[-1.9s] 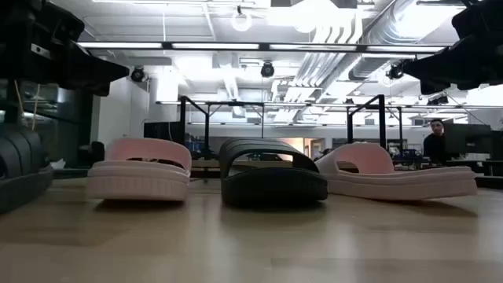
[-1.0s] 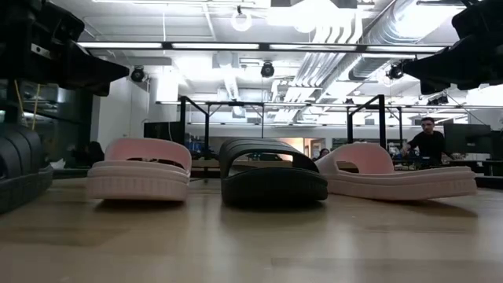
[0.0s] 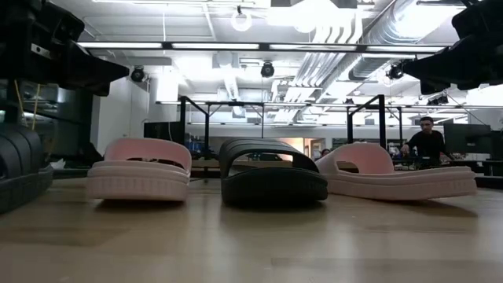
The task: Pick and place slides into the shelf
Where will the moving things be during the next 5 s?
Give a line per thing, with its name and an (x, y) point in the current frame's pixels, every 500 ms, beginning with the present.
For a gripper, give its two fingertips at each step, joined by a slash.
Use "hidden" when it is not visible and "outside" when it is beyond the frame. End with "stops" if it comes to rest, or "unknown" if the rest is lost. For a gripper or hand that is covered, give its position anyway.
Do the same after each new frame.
robot's left gripper: (126, 63)/(126, 62) (126, 63)/(126, 62) (126, 63)/(126, 62) (126, 63)/(126, 62) (126, 62)/(126, 62) (127, 62)/(126, 61) (127, 63)/(126, 62) (127, 63)/(126, 62) (131, 46)/(131, 46) (130, 31)/(130, 31) (132, 14)/(131, 14)
robot's right gripper: (403, 70)/(403, 71) (403, 70)/(403, 71) (403, 70)/(403, 71) (403, 70)/(403, 71) (403, 70)/(403, 71) (403, 70)/(403, 71) (403, 70)/(403, 71) (403, 70)/(403, 70) (408, 68)/(408, 68) (407, 68)/(407, 69) (410, 55)/(409, 56)

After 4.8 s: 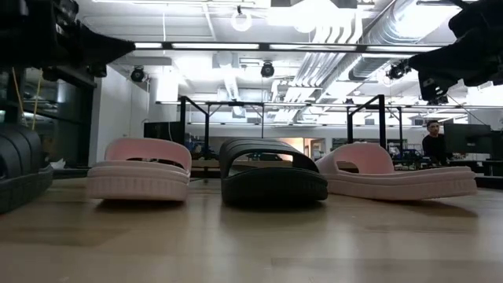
robot's left gripper: (134, 37)/(134, 36) outside outside outside outside outside outside outside outside outside outside
robot's right gripper: (409, 63)/(409, 64) (413, 13)/(412, 13) outside outside outside outside outside (336, 6)/(336, 6) (338, 36)/(338, 36) (342, 38)/(342, 38) (322, 29)/(322, 29)

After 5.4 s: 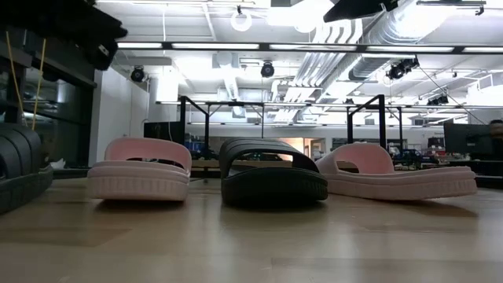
pink slide sandal: (140, 171) (140, 171) (140, 171) (140, 171) (140, 171) (140, 171) (140, 171) (131, 171) (119, 159) (117, 134) (141, 113)
robot's left gripper: (127, 26)/(123, 19) (162, 63)/(153, 48) (172, 55)/(163, 56) (161, 71)/(148, 76) (140, 96)/(122, 101) (133, 107)/(115, 116) (139, 124)/(124, 136) (140, 139)/(127, 151) (138, 142)/(136, 144) (147, 120)/(147, 120) (163, 85)/(163, 86)
robot's right gripper: (323, 20)/(323, 20) (322, 32)/(322, 32) (324, 35)/(324, 35) (324, 36)/(324, 36) (324, 36)/(324, 36) (324, 35)/(324, 35) (324, 35)/(324, 35) (324, 35)/(324, 35) (324, 35)/(324, 35) (324, 35)/(324, 35) (321, 29)/(321, 29)

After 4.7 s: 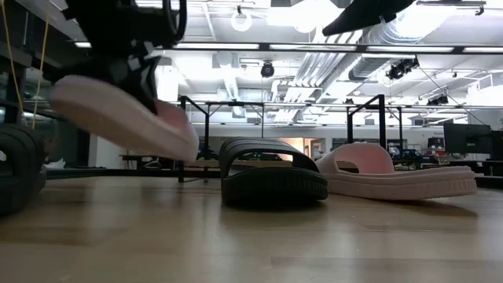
pink slide sandal: (127, 119) (150, 109) (187, 78) (223, 33) (237, 20) (246, 25) (253, 27) (257, 36) (260, 36) stops
robot's left gripper: (156, 103)/(155, 104) (168, 84)/(168, 84) (187, 79)/(187, 79) (222, 23)/(222, 23) (232, 20)/(232, 20) (243, 29)/(243, 29) (245, 29)/(245, 29) (252, 38)/(252, 38) (253, 36)/(253, 37) (256, 36)/(257, 37) (257, 36)/(257, 36)
robot's right gripper: (323, 34)/(323, 34) (320, 15)/(319, 15) (329, 3)/outside (329, 5)/outside (315, 9)/outside (284, 7)/outside outside outside outside (264, 8)/outside (262, 13)/outside

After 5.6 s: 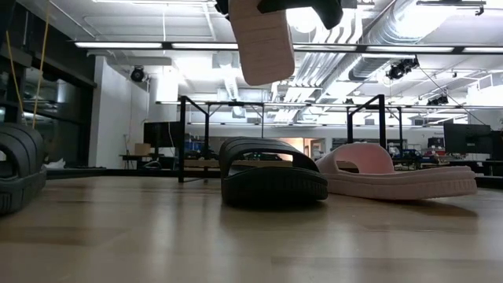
pink slide sandal: (262, 33) (266, 39) (277, 64) (294, 85) (312, 100) (325, 116) (333, 130) (341, 138) (349, 143) (354, 146) (353, 148)
robot's left gripper: (257, 36)/(258, 36) (250, 31)/(253, 35) (234, 1)/(239, 2) outside outside outside stops
robot's right gripper: (262, 6)/(262, 2) (266, 8)/(266, 4) (279, 35)/(279, 32) (287, 60)/(286, 57) (322, 75)/(321, 73) (329, 94)/(329, 91) (334, 107)/(334, 105) (344, 121)/(343, 119) (358, 134)/(357, 132) (359, 136)/(358, 131) (364, 143)/(363, 135)

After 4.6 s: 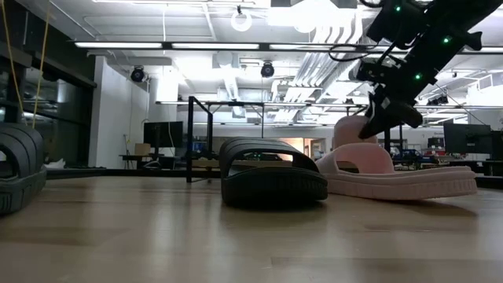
pink slide sandal: (354, 146) (353, 149) (355, 149) (354, 151) (353, 154) (352, 155) (352, 155) (353, 155) (355, 155) (358, 155) (361, 154)
robot's right gripper: (362, 138)/(360, 132) (364, 143)/(363, 135) (371, 147)/(373, 140) (381, 148)/(383, 143) (385, 146)/(384, 143) (357, 132)/(357, 132) (346, 142)/(346, 142) (355, 147)/(355, 147) (361, 150)/(361, 150) (370, 143)/(370, 143) (374, 139)/(374, 139)

